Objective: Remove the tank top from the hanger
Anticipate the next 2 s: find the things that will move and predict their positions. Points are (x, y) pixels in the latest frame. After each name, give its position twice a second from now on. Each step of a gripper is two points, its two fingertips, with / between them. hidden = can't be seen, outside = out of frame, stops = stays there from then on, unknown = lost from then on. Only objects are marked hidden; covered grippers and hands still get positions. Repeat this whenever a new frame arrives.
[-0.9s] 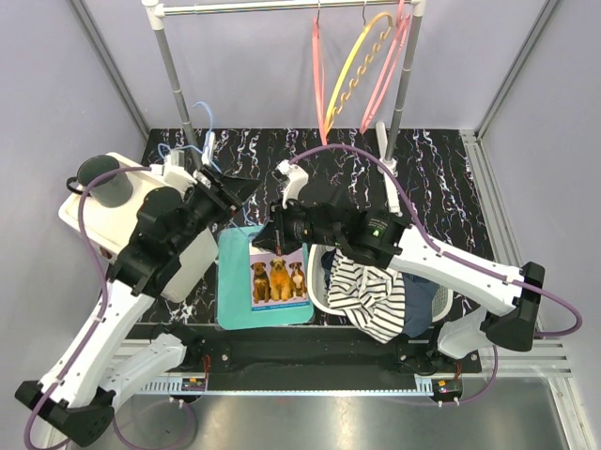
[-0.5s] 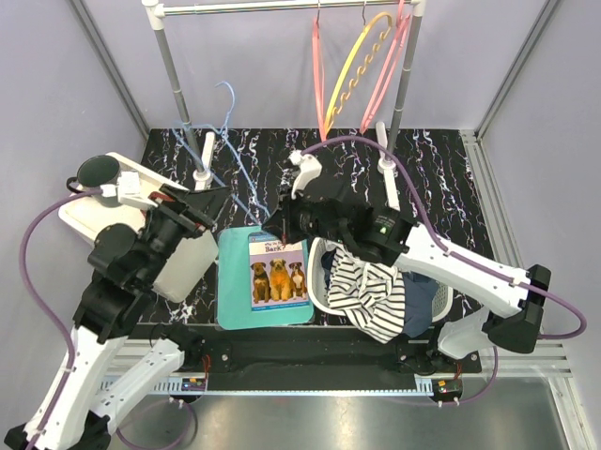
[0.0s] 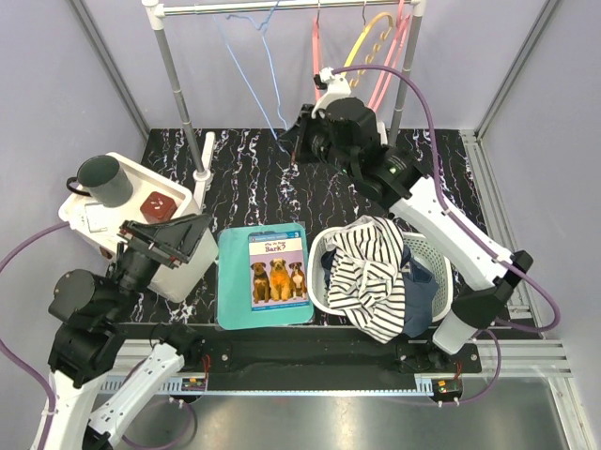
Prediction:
blue wire hanger: (257, 65) (260, 71) (269, 70) (267, 75) (267, 78)
robot's left gripper: (196, 214)/(209, 213) (226, 243)/(237, 247) (233, 264)/(242, 273) (245, 275)/(256, 282) (267, 286)/(274, 291)
robot's right gripper: (282, 140)/(282, 140) (274, 142)/(274, 142) (263, 162)/(290, 163) (277, 224)/(304, 214) (337, 284)/(358, 279)

